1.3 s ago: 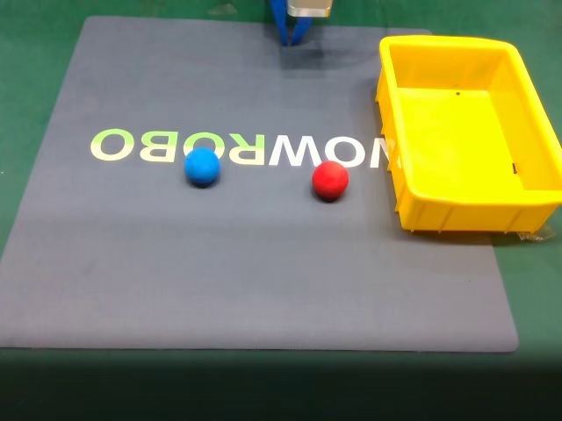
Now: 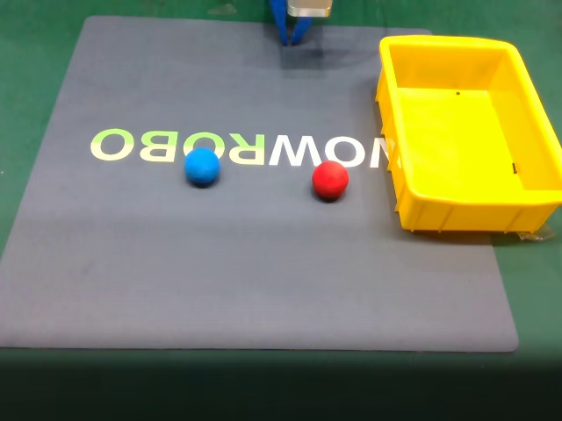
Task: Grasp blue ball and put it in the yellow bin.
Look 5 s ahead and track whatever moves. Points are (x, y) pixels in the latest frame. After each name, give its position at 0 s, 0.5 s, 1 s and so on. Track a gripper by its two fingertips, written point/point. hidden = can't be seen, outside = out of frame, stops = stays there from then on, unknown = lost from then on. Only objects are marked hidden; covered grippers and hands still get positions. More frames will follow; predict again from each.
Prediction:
blue ball: (202, 166) (202, 166) (202, 166) (202, 166) (202, 166) (202, 166) (202, 166) (196, 165) (196, 152) (324, 75) (439, 38)
blue robot gripper: (284, 45)/(293, 45) (284, 45)/(293, 45) (285, 49)/(294, 48) (234, 19)/(308, 28) (177, 61)/(259, 74) (157, 126)/(240, 134) (166, 166)/(242, 173) (174, 175)/(219, 179) (178, 166)/(212, 171) (305, 89)/(343, 92) (425, 49)/(465, 48)

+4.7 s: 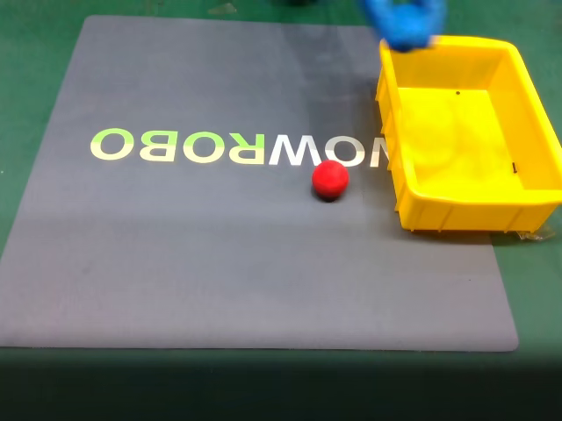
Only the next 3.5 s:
blue ball: (407, 29) (461, 45) (487, 92) (496, 147) (504, 151) stops
blue robot gripper: (390, 43)/(429, 44) (449, 54)/(488, 50) (456, 50)/(505, 39) (402, 41)/(456, 28) (275, 48)/(298, 53) (276, 48)/(284, 48) stops

